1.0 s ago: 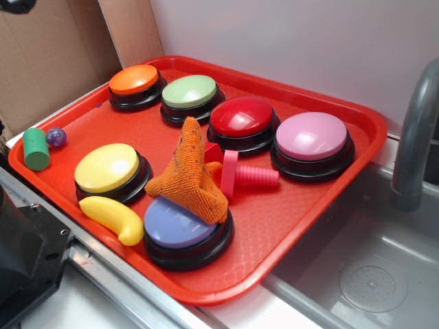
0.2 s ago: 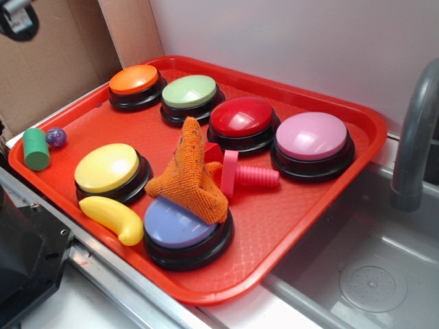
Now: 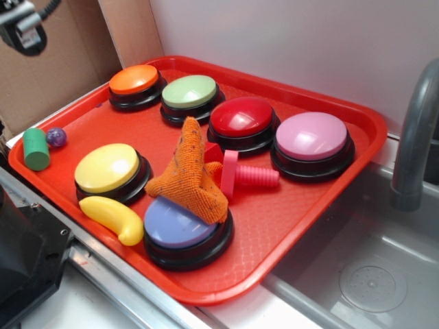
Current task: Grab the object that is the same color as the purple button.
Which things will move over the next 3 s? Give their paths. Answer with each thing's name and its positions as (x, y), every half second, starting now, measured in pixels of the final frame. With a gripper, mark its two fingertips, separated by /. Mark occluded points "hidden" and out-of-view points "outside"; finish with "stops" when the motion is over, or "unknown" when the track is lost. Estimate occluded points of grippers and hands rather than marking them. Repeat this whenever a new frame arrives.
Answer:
robot's right gripper: (13, 33)/(39, 49) (30, 62)/(56, 83) (44, 96)/(68, 120) (57, 118)/(76, 143) (46, 130)/(60, 152) (48, 133)/(57, 148) (48, 134)/(58, 148)

